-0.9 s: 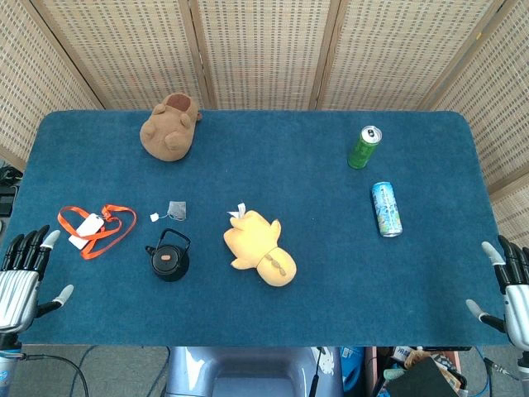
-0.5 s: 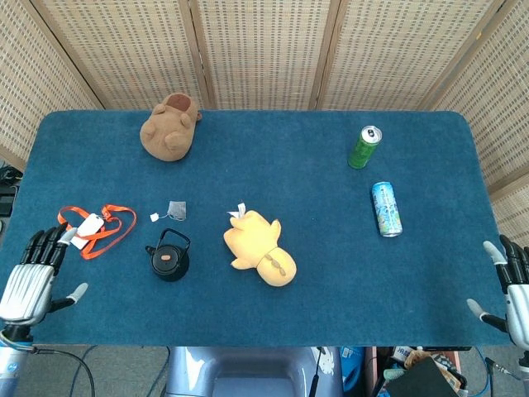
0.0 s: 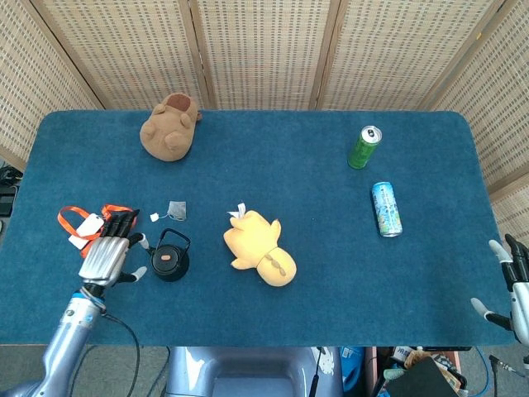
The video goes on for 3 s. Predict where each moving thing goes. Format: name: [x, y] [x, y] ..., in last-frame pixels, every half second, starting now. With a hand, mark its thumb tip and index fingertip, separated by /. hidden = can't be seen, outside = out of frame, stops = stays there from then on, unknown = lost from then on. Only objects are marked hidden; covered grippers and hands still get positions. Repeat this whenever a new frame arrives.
black teapot lid: [166, 259] [166, 259] [166, 259] [166, 259] [167, 257] [137, 253] [117, 261]
left robot hand: [145, 269]/[147, 247] [155, 261]/[158, 249] [160, 263]/[163, 252] [162, 262]/[164, 254] [164, 260]/[166, 252] [135, 256]/[136, 248] [114, 264]/[115, 256]

